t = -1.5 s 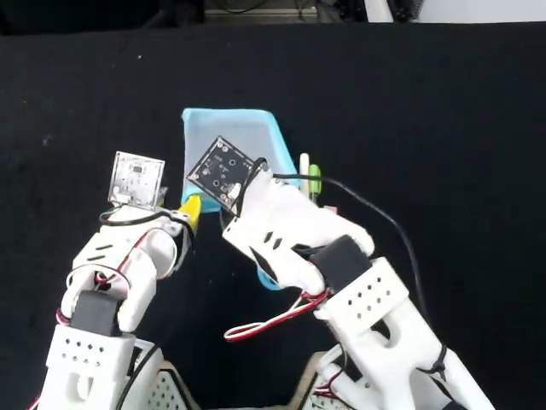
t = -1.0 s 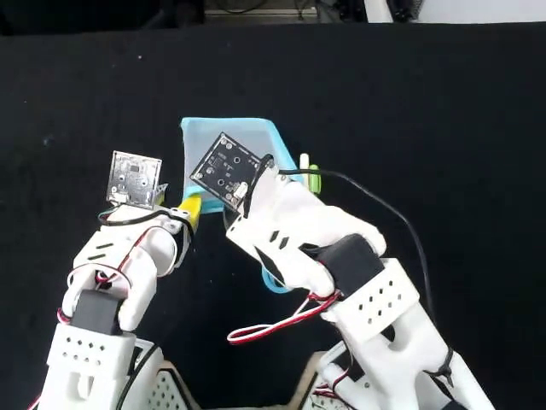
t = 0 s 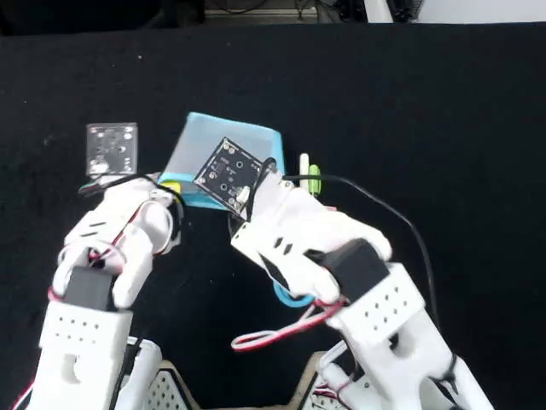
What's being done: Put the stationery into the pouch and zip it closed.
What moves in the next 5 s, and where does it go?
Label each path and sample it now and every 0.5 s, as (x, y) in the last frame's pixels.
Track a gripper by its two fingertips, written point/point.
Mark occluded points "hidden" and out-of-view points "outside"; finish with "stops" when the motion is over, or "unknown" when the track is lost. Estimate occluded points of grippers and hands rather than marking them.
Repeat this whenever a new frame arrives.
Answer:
blue mesh zipper pouch: (224, 165) (215, 165) (205, 166) (203, 165) (195, 167) (183, 170) (179, 174) stops
left gripper: (175, 184)/(165, 178) (164, 169)/(155, 165) (154, 153)/(145, 153) (151, 148)/(143, 148) (145, 160)/(136, 158) (137, 179)/(127, 174) (136, 195)/(124, 190) (138, 207)/(122, 200) (137, 213)/(120, 203) stops
right gripper: (229, 203)/(234, 200) (245, 194)/(251, 190) (262, 184)/(268, 180) (262, 187)/(268, 184) (255, 190)/(261, 186) (247, 190)/(253, 185) (253, 193)/(266, 184) (261, 195)/(286, 181) (298, 182)/(325, 175) (321, 183)/(343, 181) (323, 185)/(341, 183)

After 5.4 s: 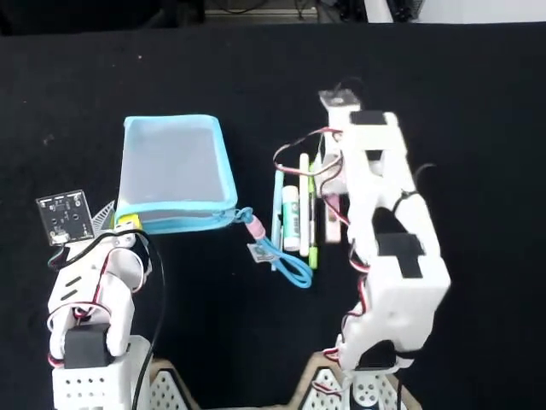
blue mesh zipper pouch: (175, 175) (175, 175) (175, 176) (176, 176) (189, 178) (203, 181) (206, 178) (206, 176) (205, 174) (205, 176) (206, 182)
pink rectangular eraser: (332, 208) (338, 200) (344, 192) (351, 184) (326, 176) (301, 167) (247, 171) (202, 186) (189, 183) (189, 188) (192, 205)
left gripper: (134, 215)/(116, 201) (134, 215)/(116, 200) (135, 215)/(115, 200) (135, 215)/(115, 200) (144, 198)/(129, 188) (154, 181)/(144, 177) (157, 178)/(147, 174) (157, 178)/(148, 175) (157, 180)/(148, 177) stops
right gripper: (324, 186)/(340, 184) (330, 177)/(346, 175) (335, 169)/(352, 166) (340, 160)/(358, 157) (312, 156)/(331, 149) (284, 153)/(303, 141) (230, 162)/(247, 146) (183, 179)/(198, 161) (171, 178)/(184, 161) (174, 187)/(185, 170) (179, 208)/(188, 190)

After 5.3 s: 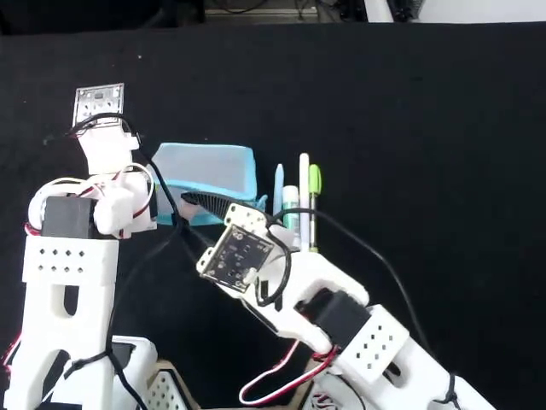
right gripper: (174, 214)/(182, 196) (174, 214)/(182, 196) (174, 214)/(183, 195) (175, 212)/(184, 194) (180, 206)/(192, 190) (181, 205)/(195, 185) (181, 204)/(198, 180) (209, 192)/(225, 169) (255, 173)/(268, 154) (301, 155)/(311, 139) (303, 158)/(313, 144)

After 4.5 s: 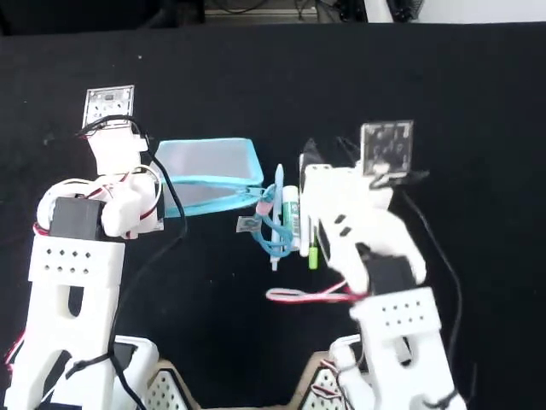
right gripper: (301, 155)/(311, 139) (303, 158)/(313, 144) (303, 160)/(314, 148) (303, 169)/(317, 160) (305, 175)/(322, 168) (306, 174)/(324, 168) (309, 175)/(327, 170) (311, 178)/(330, 173) (305, 179)/(325, 175) stops

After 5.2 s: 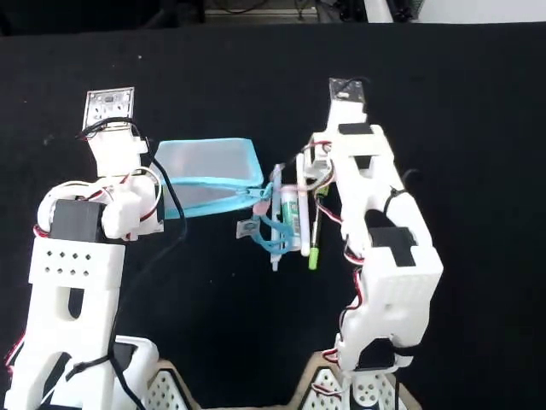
green and black pen: (318, 218) (322, 222) (327, 226) (329, 231) (329, 231) (329, 231) (329, 231) (327, 231) (322, 222) (315, 202) (309, 182)
right gripper: (315, 179)/(333, 177) (316, 179)/(334, 177) (314, 183)/(331, 179) (315, 186)/(333, 183) (316, 186)/(335, 184) (317, 187)/(335, 185) (317, 189)/(334, 187) (316, 188)/(330, 186) (312, 178)/(325, 175) (303, 154)/(317, 150) (294, 130)/(310, 125)

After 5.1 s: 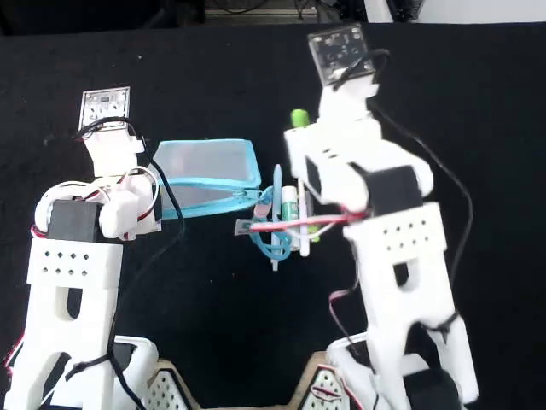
green and black pen: (307, 178) (267, 159) (240, 157) (221, 155) (205, 155) (202, 161) (204, 165) (205, 169) (205, 174) (200, 182) (196, 184)
right gripper: (292, 126)/(309, 120) (243, 111)/(264, 101) (213, 109)/(236, 97) (193, 109)/(216, 95) (177, 111)/(199, 97) (175, 121)/(196, 106) (179, 132)/(200, 117) (184, 143)/(204, 128) (188, 157)/(206, 143) (188, 182)/(203, 168) (190, 190)/(204, 175)

